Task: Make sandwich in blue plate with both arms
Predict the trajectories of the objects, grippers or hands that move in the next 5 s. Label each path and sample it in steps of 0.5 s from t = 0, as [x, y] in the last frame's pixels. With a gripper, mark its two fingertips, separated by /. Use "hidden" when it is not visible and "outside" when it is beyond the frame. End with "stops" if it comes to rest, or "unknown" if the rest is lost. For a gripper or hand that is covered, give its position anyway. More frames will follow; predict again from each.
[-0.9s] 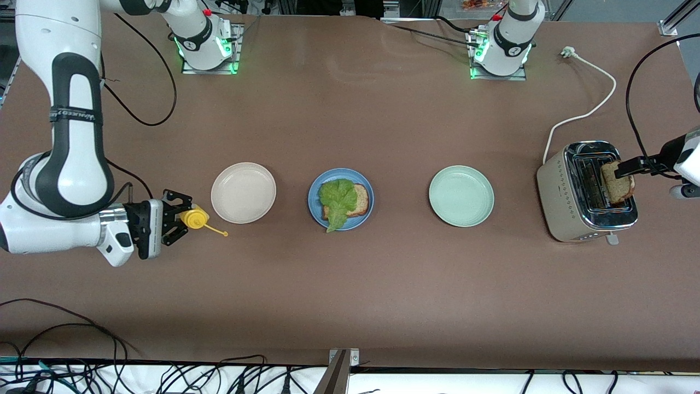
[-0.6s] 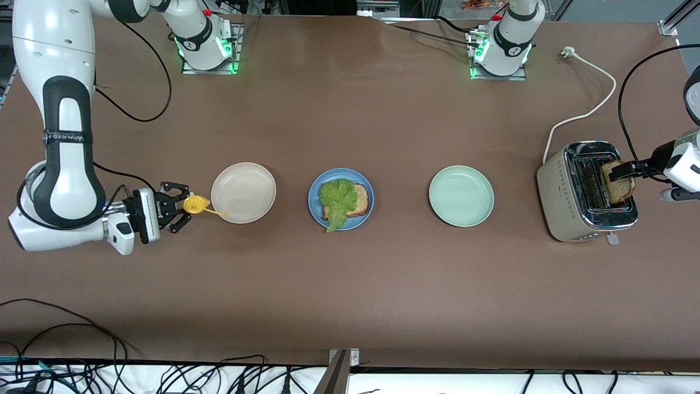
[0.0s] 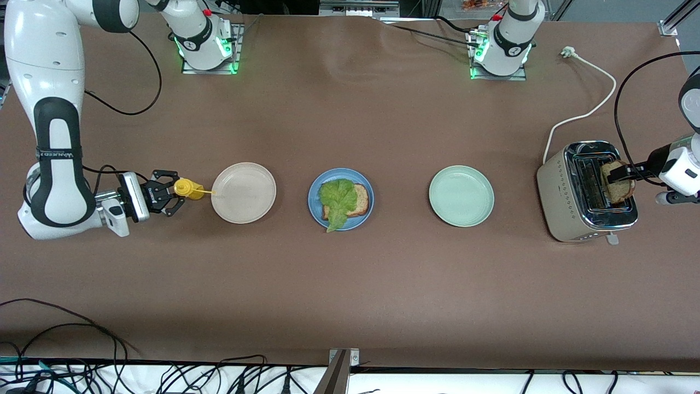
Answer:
slice of toasted bread: [612, 183] [611, 183] [613, 182] [565, 179] [480, 172] [414, 168] [364, 177] [344, 192] [336, 202] [334, 199] [337, 195]
robot's left gripper: [610, 180]/[637, 177] [621, 182]/[629, 182] [636, 181]/[640, 181] [583, 170]/[587, 170] [491, 160]/[495, 160] [423, 154]/[426, 154] [370, 165]/[373, 165] [352, 181]/[355, 181] [344, 197]/[346, 197] [344, 195]/[347, 195] [356, 190]/[360, 190]
robot's right gripper: [196, 188]/[195, 183] [197, 186]/[195, 181] [197, 185]/[194, 180] [194, 193]/[186, 170] [183, 193]/[174, 166] [167, 197]/[159, 167] [146, 212]/[143, 182] [137, 218]/[142, 196] [114, 200]/[133, 189] [111, 184]/[140, 179] [120, 154]/[156, 155]

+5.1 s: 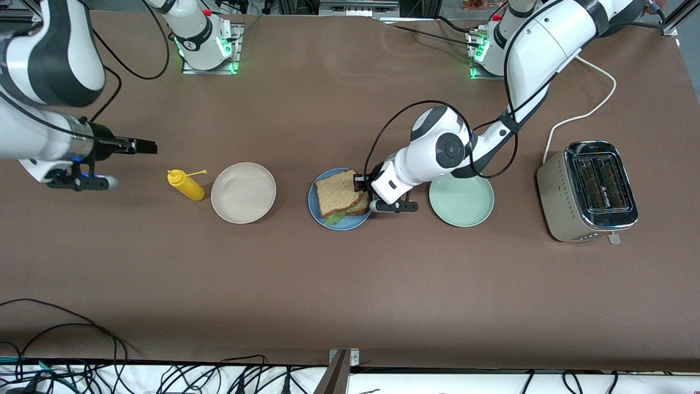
robot's left gripper: [356, 188]/[360, 188] [356, 184]/[367, 185] [381, 182]/[406, 185] [436, 178]/[473, 178] [508, 158]/[550, 158] [572, 130]/[617, 135] [608, 119]/[657, 124] [617, 114]/[668, 119] stops
robot's right gripper: [118, 148]/[153, 150] [76, 124]/[113, 127] [58, 122]/[98, 125] [52, 129]/[93, 133] [49, 128]/[91, 132] [43, 124]/[86, 128] [41, 127]/[83, 132] stops

